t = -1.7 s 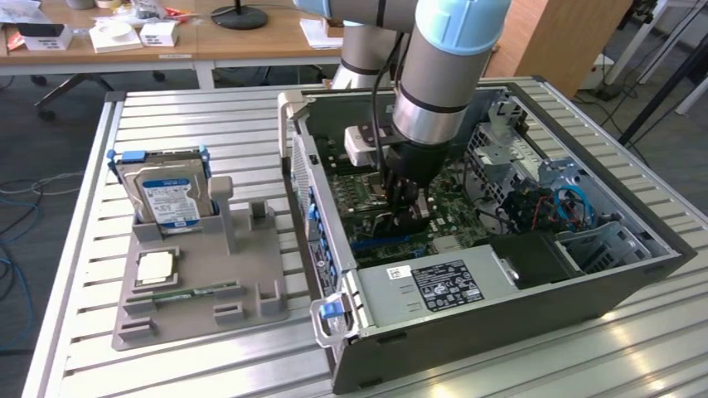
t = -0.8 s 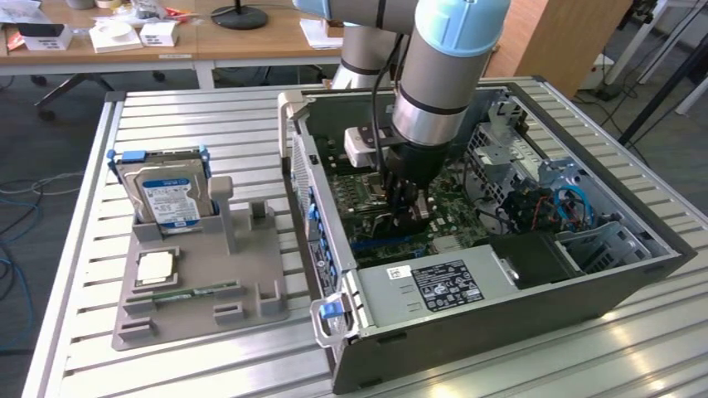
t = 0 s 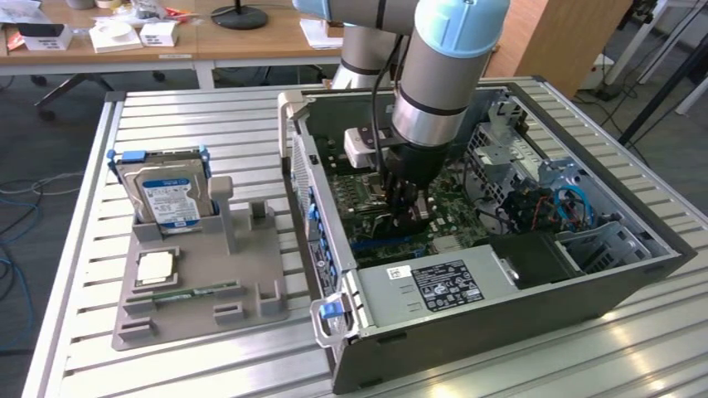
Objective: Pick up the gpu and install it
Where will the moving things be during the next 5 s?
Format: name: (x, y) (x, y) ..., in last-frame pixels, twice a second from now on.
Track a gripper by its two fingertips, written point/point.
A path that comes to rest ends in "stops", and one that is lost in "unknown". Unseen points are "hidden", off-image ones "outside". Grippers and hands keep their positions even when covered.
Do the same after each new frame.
gripper: (390, 220)/(394, 229) (390, 220)/(394, 229) (390, 220)/(394, 229) (390, 220)/(394, 229) (390, 220)/(394, 229) (390, 220)/(394, 229) (389, 217)/(396, 232) (389, 216)/(396, 231) (390, 212)/(397, 228) (392, 206)/(399, 222) (395, 200)/(402, 216)

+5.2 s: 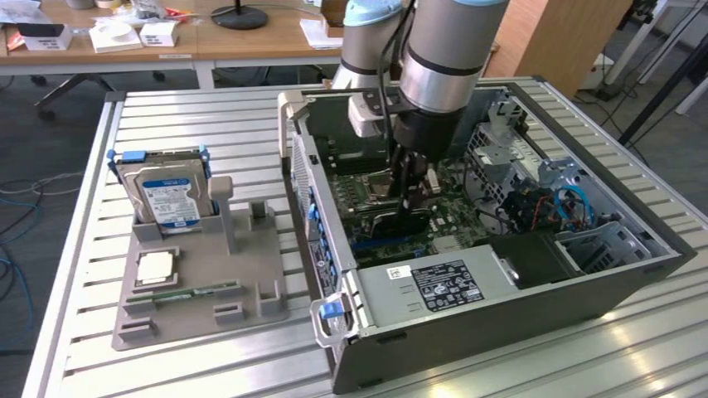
gripper: (395, 197)/(403, 213) (398, 189)/(406, 205) (401, 182)/(409, 198) (403, 174)/(412, 190) (406, 168)/(414, 184) (407, 165)/(416, 181) (407, 165)/(416, 181) (407, 165)/(416, 181) (408, 167)/(415, 179) (411, 172)/(412, 174) (411, 173)/(411, 173)

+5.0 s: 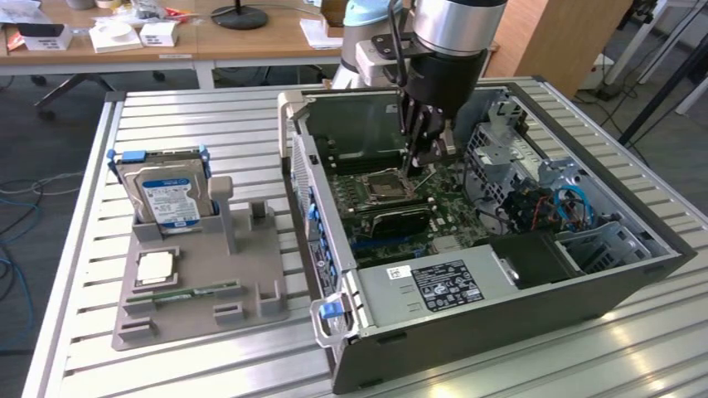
gripper: (411, 173)/(411, 173) (410, 174)/(411, 174) (409, 178)/(409, 178) (408, 182)/(408, 182) (407, 187)/(407, 187) (405, 191)/(405, 191) (405, 193)/(405, 193) (404, 193)/(404, 193) (401, 194)/(401, 194) stops

